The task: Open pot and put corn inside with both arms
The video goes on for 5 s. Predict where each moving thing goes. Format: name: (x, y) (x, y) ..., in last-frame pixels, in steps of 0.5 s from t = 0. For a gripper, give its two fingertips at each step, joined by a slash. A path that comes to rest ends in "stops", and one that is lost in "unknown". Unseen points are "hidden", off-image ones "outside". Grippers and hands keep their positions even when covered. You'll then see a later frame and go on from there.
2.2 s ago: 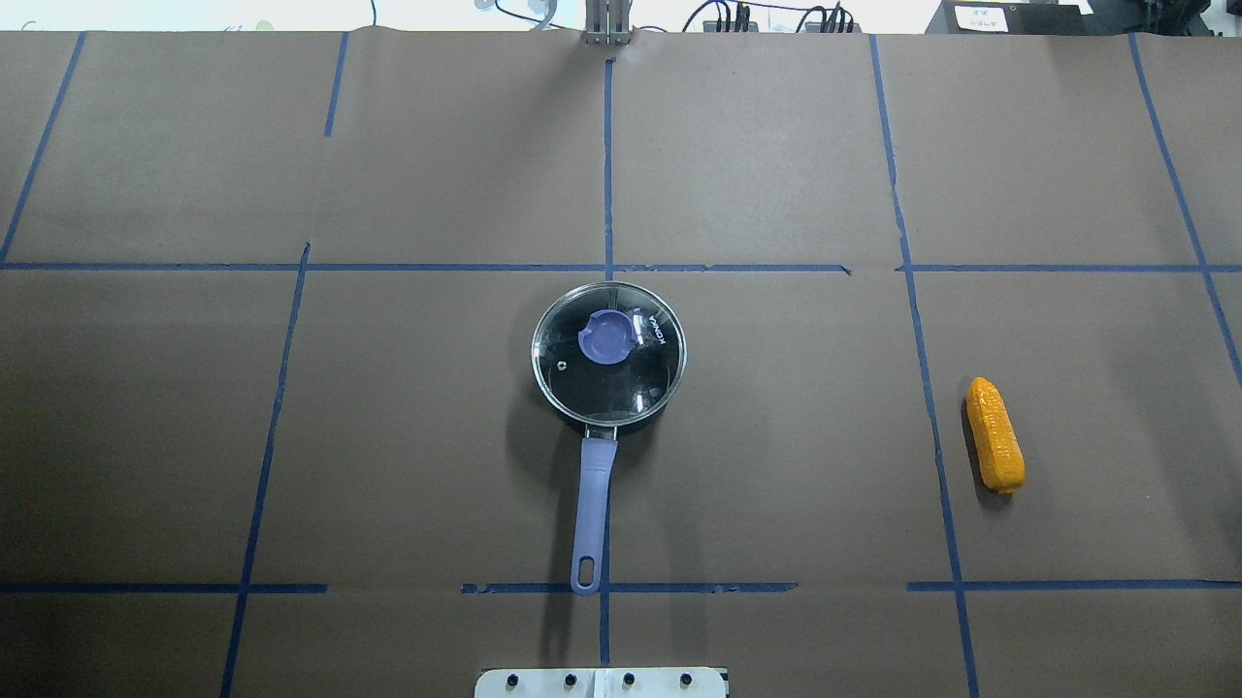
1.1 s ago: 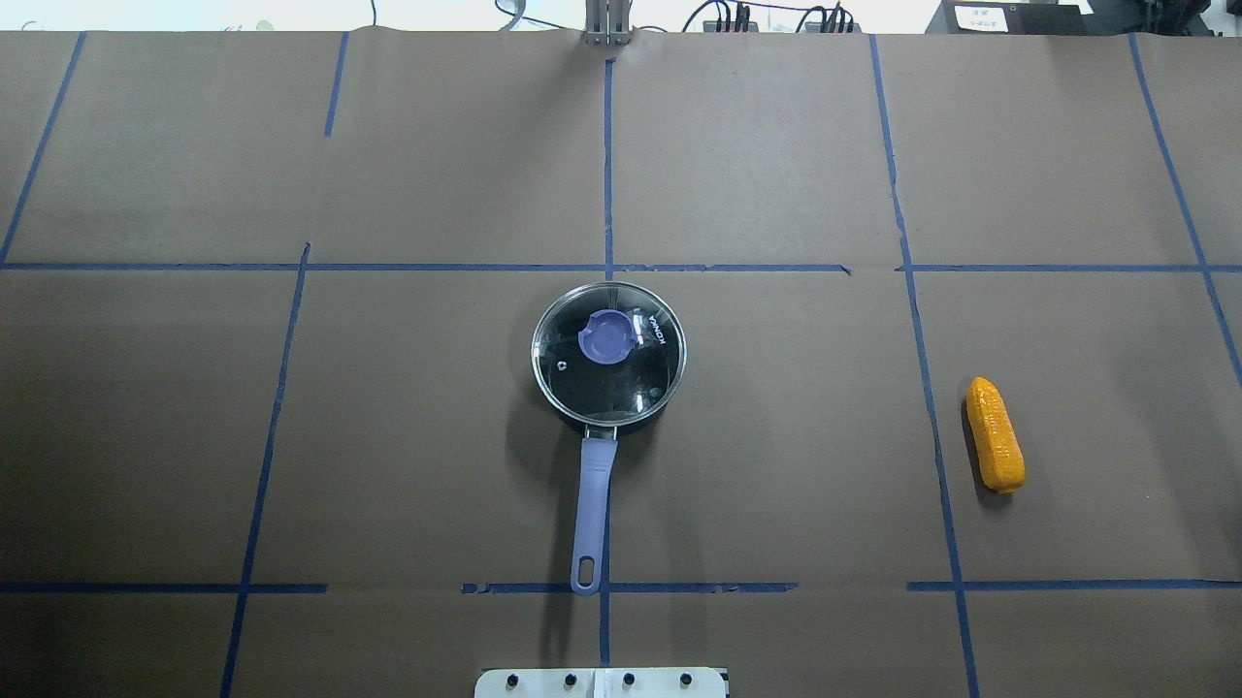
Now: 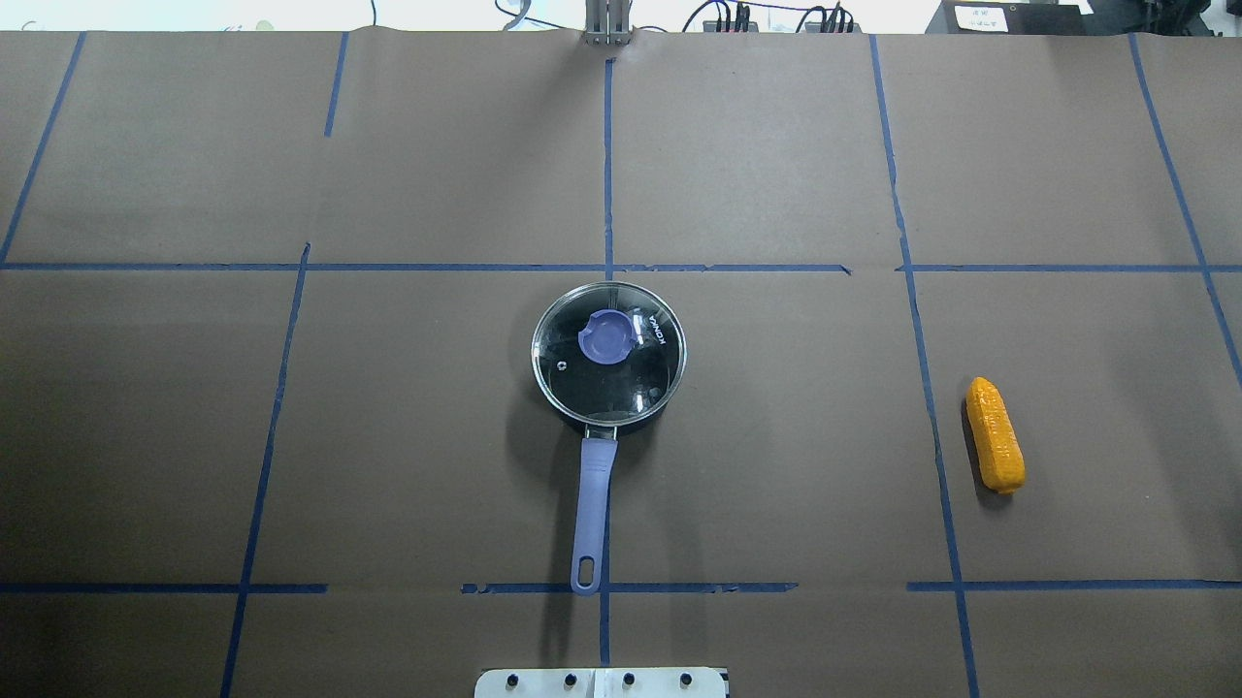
glass lid with blue knob: (609, 353) (609, 353) (609, 353) (609, 353) (609, 353) (609, 353) (609, 353) (608, 353) (599, 344) (532, 340) (400, 353)
robot's left gripper: outside outside outside (63, 297)/(138, 302) (422, 335)/(508, 340) (543, 319)/(626, 323) (565, 332)/(645, 338) (567, 334)/(643, 340) (580, 335)/(636, 339) (496, 315)/(555, 319) (368, 335)/(425, 344)

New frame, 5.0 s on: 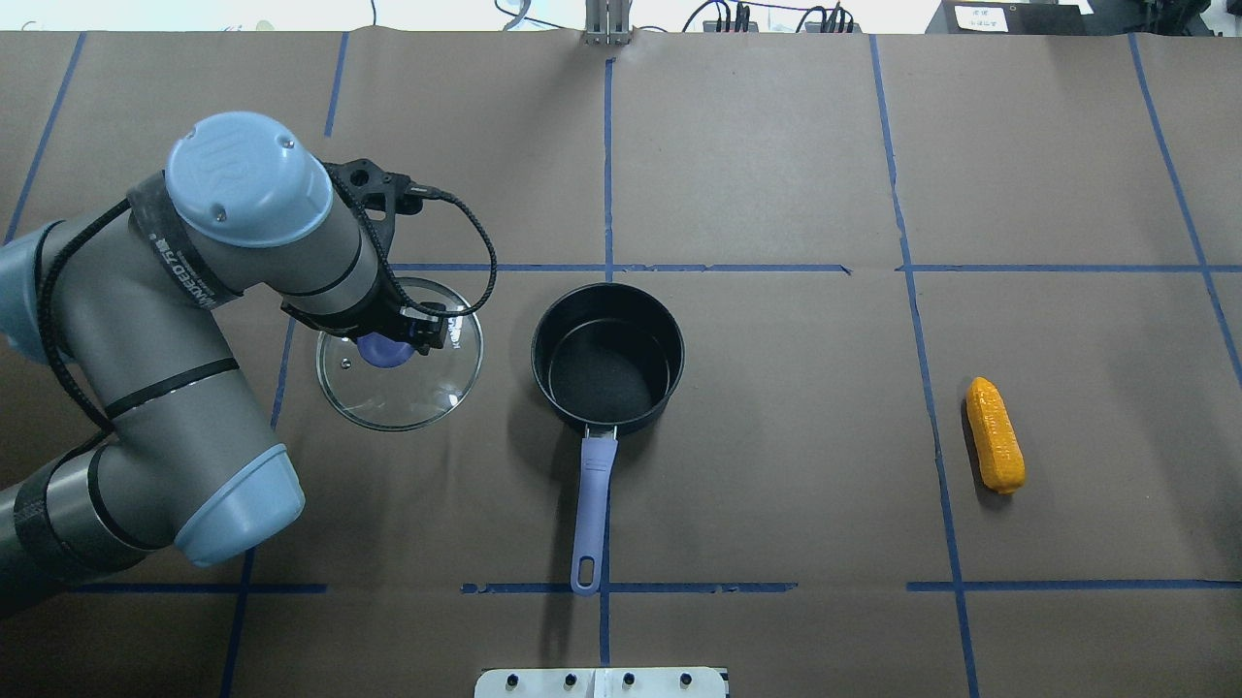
glass lid with blue knob: (400, 353) (395, 363) (389, 372) (383, 380) stops
yellow corn cob: (996, 434) (996, 434) (996, 434) (996, 434) (996, 434) (996, 434) (997, 434) (986, 432) (855, 409) (724, 385) (600, 363)
robot's left gripper: (370, 334)/(428, 343) (365, 344)/(415, 352) (349, 370)/(399, 376) (322, 354)/(393, 362) (239, 349)/(316, 354) (228, 352)/(306, 356) (228, 352)/(307, 356) (226, 353)/(305, 356) (154, 348)/(237, 352) (25, 337)/(110, 349) (15, 335)/(100, 348)
robot's right gripper: outside outside outside outside (1087, 378)/(1154, 384) (985, 419)/(1052, 430) (965, 445)/(1028, 452) (976, 447)/(1005, 450) (906, 420)/(935, 424) (664, 375)/(695, 388) (583, 364)/(613, 378)

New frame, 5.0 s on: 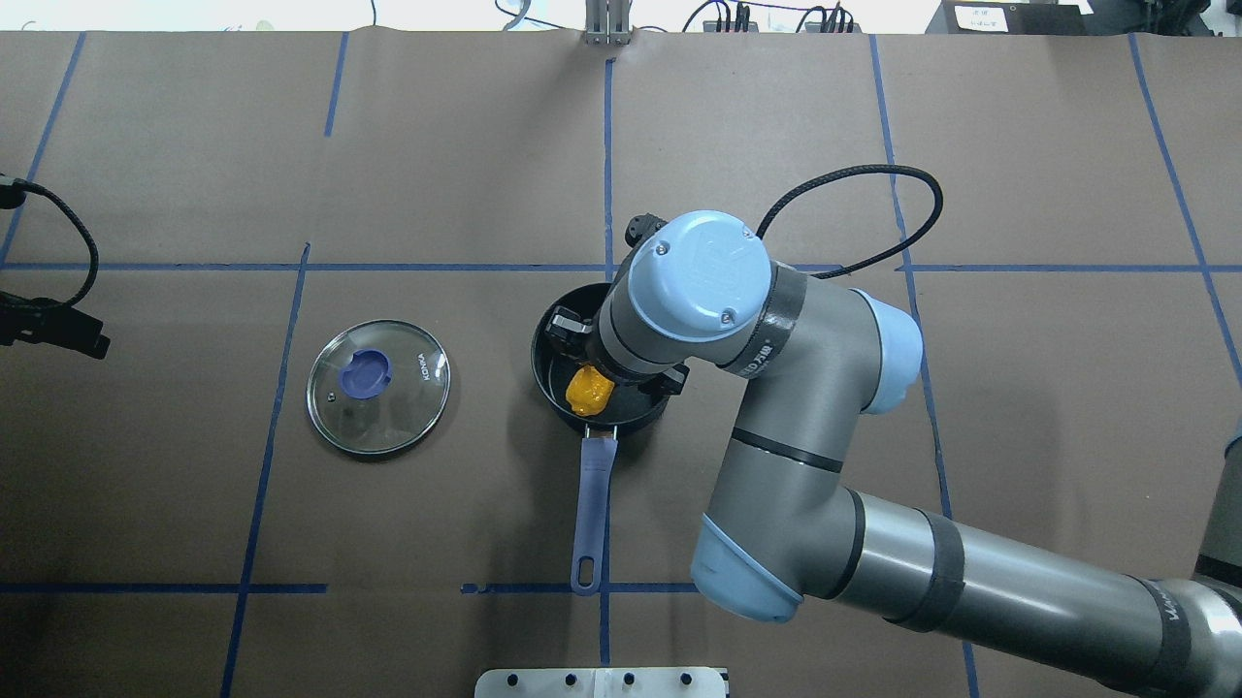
robot's left gripper: (14, 336)/(100, 348) (16, 333)/(101, 346) (13, 334)/(98, 347) outside/(21, 355) outside outside outside outside outside outside outside
robot's right gripper: (584, 365)/(615, 379) (571, 362)/(604, 377) (567, 351)/(639, 383) (822, 330)/(898, 349) (1148, 297)/(1224, 296) outside outside outside outside stops

